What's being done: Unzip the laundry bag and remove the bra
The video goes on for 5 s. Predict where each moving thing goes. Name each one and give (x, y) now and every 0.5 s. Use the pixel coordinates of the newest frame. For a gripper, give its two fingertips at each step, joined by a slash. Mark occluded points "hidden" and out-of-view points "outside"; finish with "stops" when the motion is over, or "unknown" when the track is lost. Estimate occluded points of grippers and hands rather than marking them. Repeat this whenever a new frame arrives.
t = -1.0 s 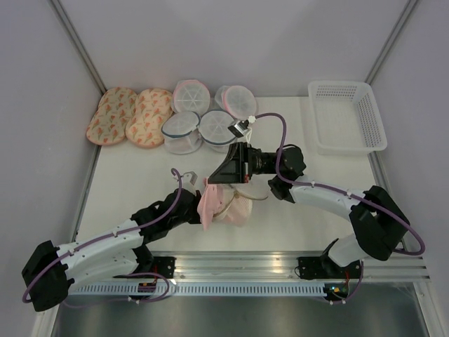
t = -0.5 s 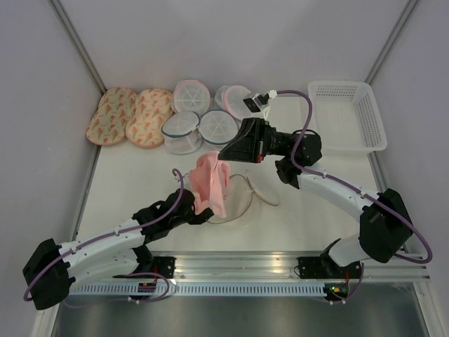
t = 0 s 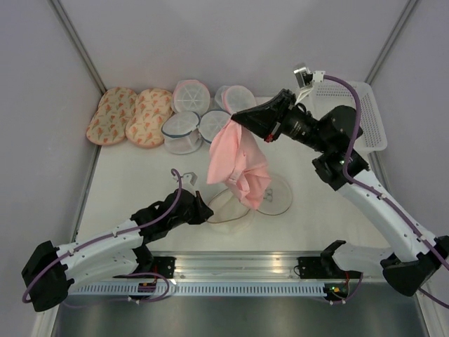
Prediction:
pink bra: (239, 163) (276, 126) (325, 111) (335, 116) stops
round beige mesh laundry bag: (248, 203) (247, 203) (246, 204) (243, 204) (242, 204) (238, 205) (237, 205) (236, 205) stops
robot's left gripper: (212, 212)/(212, 212) (211, 212)/(211, 212) (209, 210)/(209, 210) (206, 211)/(206, 211) (204, 209)/(204, 209) (200, 207)/(200, 207) (200, 208)/(200, 208) (200, 207)/(200, 207) stops
robot's right gripper: (233, 114)/(233, 114) (282, 102)/(282, 102) (345, 64)/(345, 64) (341, 81)/(355, 88) (271, 148)/(285, 149) (277, 197)/(291, 198) (272, 203)/(280, 204) (276, 201)/(276, 201) (254, 177)/(254, 177) (274, 202)/(285, 203) (266, 203)/(271, 204)

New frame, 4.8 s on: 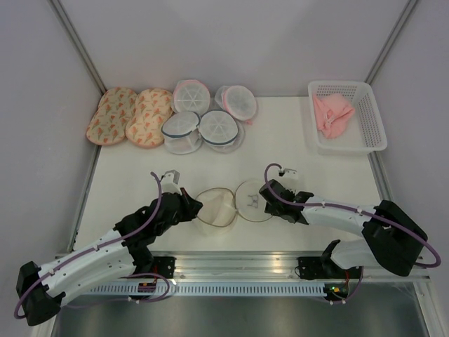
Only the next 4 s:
round beige mesh laundry bag: (235, 205) (230, 204) (224, 206) (217, 209) (207, 215) (204, 222) (204, 224) (208, 226) (215, 228)
robot's left gripper: (201, 203)/(201, 203) (201, 205)/(201, 205) (204, 205)/(204, 205) (192, 202)/(210, 197) (180, 206)/(194, 195) (180, 207)/(191, 194) (195, 210)/(196, 210) (204, 213)/(204, 213) (213, 216)/(213, 216)
robot's right gripper: (269, 206)/(279, 208) (269, 201)/(269, 201) (254, 183)/(254, 183) (214, 201)/(214, 201) (201, 210)/(201, 210) (195, 226)/(195, 226) (195, 227)/(195, 227) (220, 196)/(240, 185) (259, 184)/(280, 178)

